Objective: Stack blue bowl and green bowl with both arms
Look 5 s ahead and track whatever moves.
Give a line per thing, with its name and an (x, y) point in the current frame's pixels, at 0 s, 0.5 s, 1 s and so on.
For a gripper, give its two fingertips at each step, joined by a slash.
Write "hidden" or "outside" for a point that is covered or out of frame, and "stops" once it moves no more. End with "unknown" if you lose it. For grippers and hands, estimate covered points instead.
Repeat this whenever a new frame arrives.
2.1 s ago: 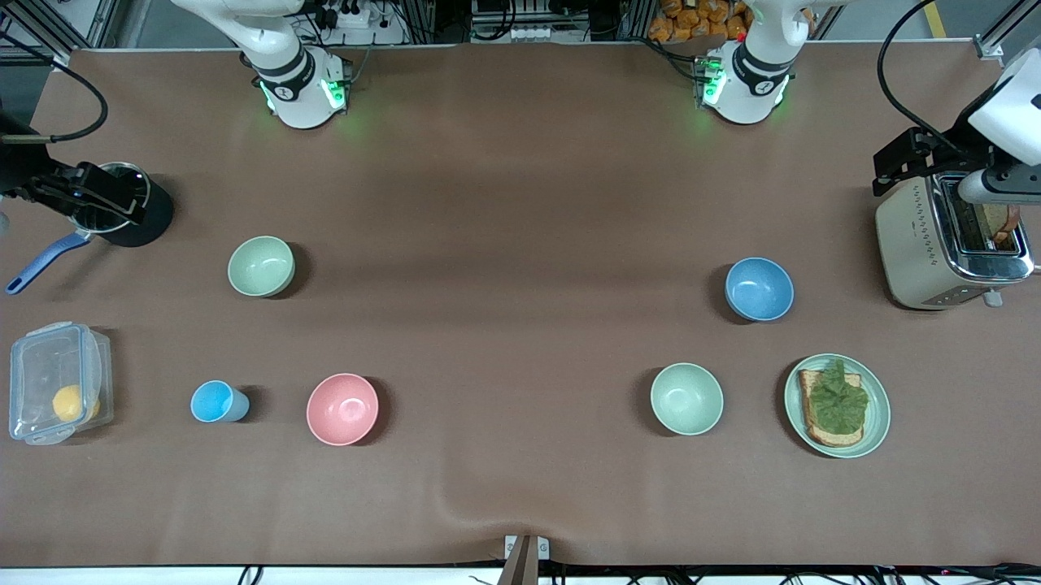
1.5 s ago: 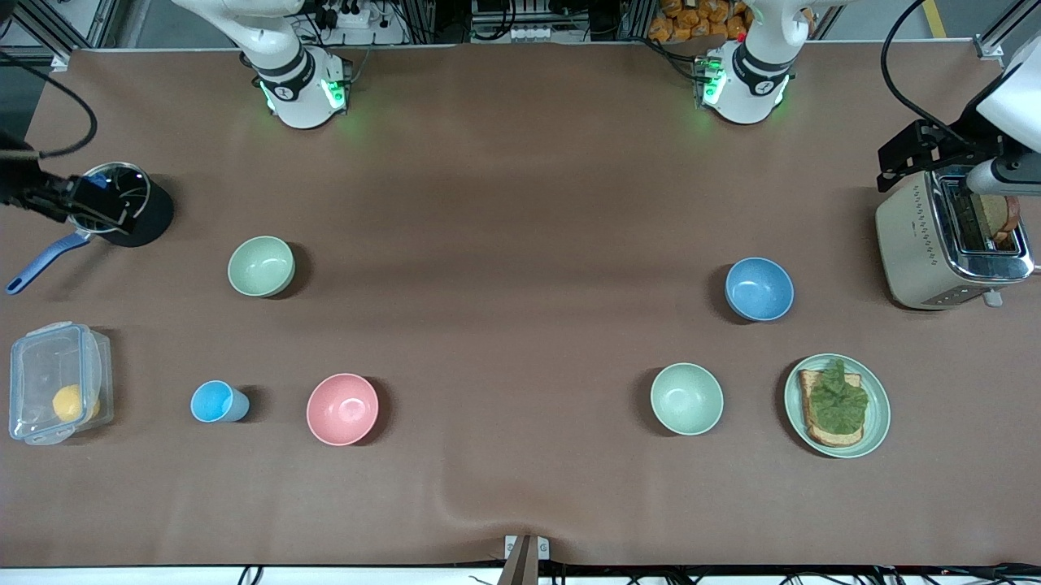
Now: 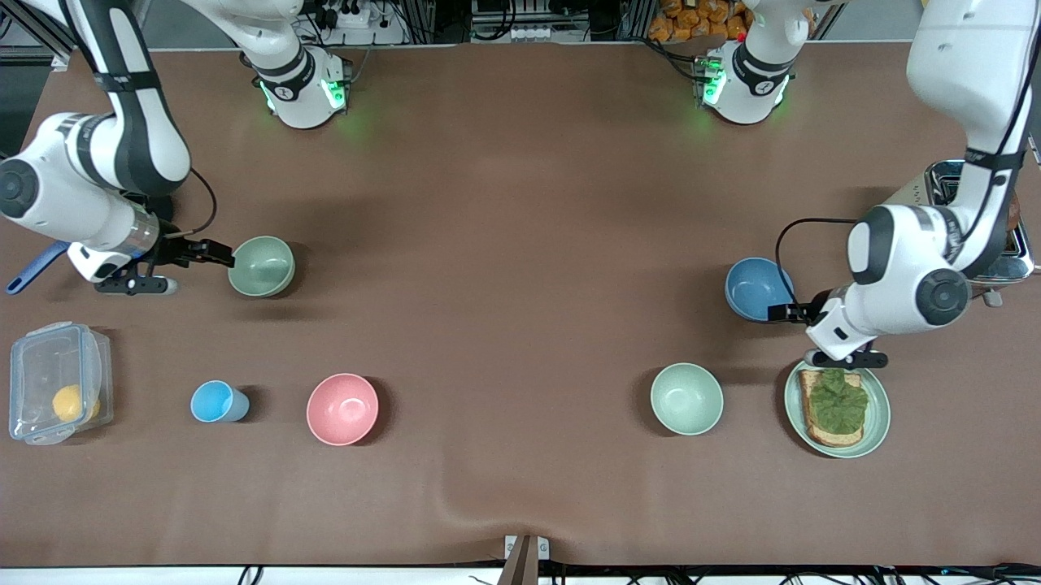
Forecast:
green bowl: (260, 267) (260, 267) (260, 267) (257, 268) (257, 268) (290, 275) (348, 281) (421, 280) (506, 282) (534, 291) (538, 292)
blue bowl: (760, 289) (760, 289) (760, 289) (765, 312) (778, 307) (744, 303) (709, 301) (709, 301) (708, 300) (703, 299) (694, 297)
robot's left gripper: (772, 318)/(816, 318) (759, 309)/(800, 310) (768, 311)/(787, 312) (800, 320)/(802, 320) (818, 312)/(820, 312) (754, 303)/(757, 303) (740, 301)/(743, 300) (740, 300)/(742, 300) (738, 300)/(741, 299) (733, 299)/(735, 298) (728, 298)/(730, 298)
robot's right gripper: (188, 263)/(231, 263) (194, 266)/(231, 264) (207, 270)/(236, 270) (224, 272)/(226, 272) (231, 265)/(233, 265) (245, 268)/(246, 268) (319, 267)/(320, 268) (400, 257)/(401, 258) (488, 259)/(489, 260) (519, 269)/(520, 270) (518, 269)/(522, 273)

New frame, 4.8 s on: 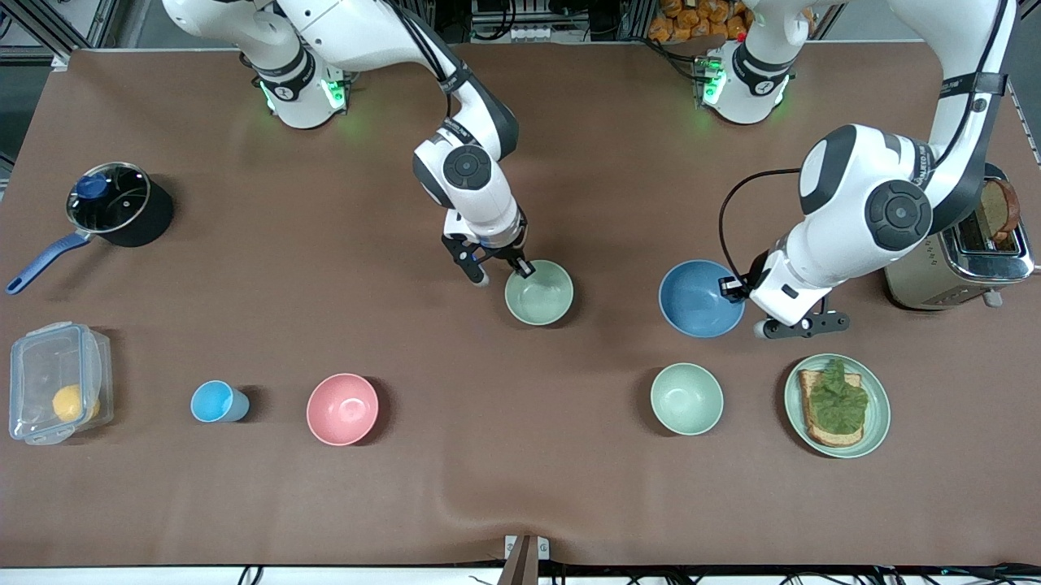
blue bowl: (701, 299) (683, 294) (638, 291) (592, 288) (557, 289) (542, 294) stops
robot's left gripper: (732, 299)/(734, 298) (714, 294)/(716, 294) (661, 283)/(663, 283) (617, 284)/(619, 284) (581, 286)/(583, 286) (569, 291)/(571, 290) (560, 295)/(577, 292) (585, 316)/(630, 305) (695, 343)/(745, 328) (764, 307)/(822, 299) (831, 242)/(898, 238)
robot's right gripper: (520, 270)/(521, 271) (512, 263)/(526, 280) (489, 265)/(511, 300) (476, 280)/(489, 320) (475, 290)/(482, 329) (488, 286)/(493, 326) (488, 286)/(493, 325) (481, 278)/(489, 318) (406, 257)/(423, 299) (334, 248)/(358, 288) (284, 250)/(319, 283)

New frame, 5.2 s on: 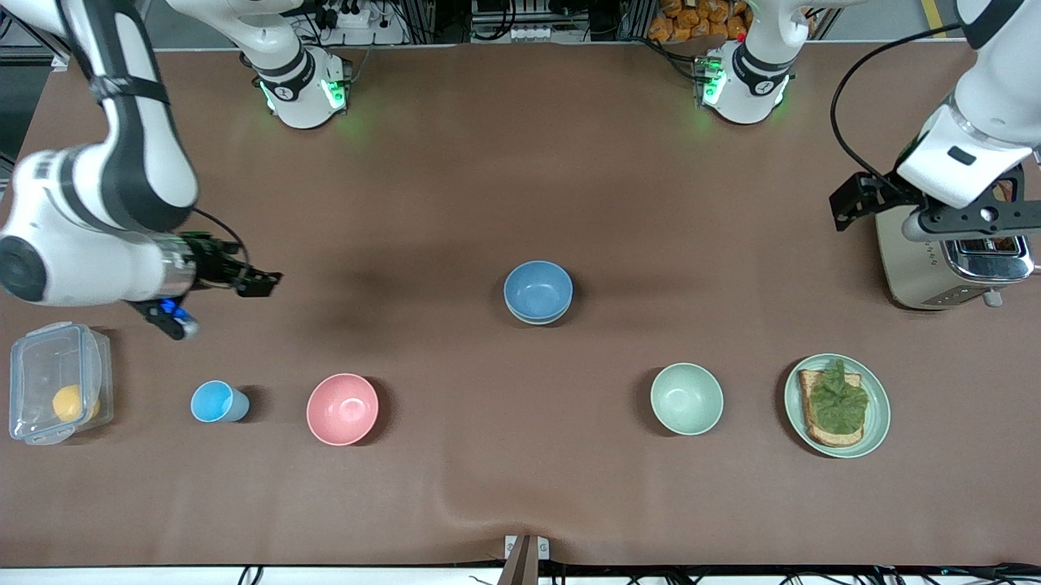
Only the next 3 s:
robot's left gripper: (839, 228)/(908, 223) (838, 205)/(910, 206) (837, 195)/(908, 200) (839, 191)/(911, 195) stops
robot's right gripper: (241, 249)/(279, 277) (179, 242)/(226, 259) (102, 216)/(155, 226) (85, 189)/(145, 193) (78, 202)/(141, 207) (89, 204)/(154, 207) unknown

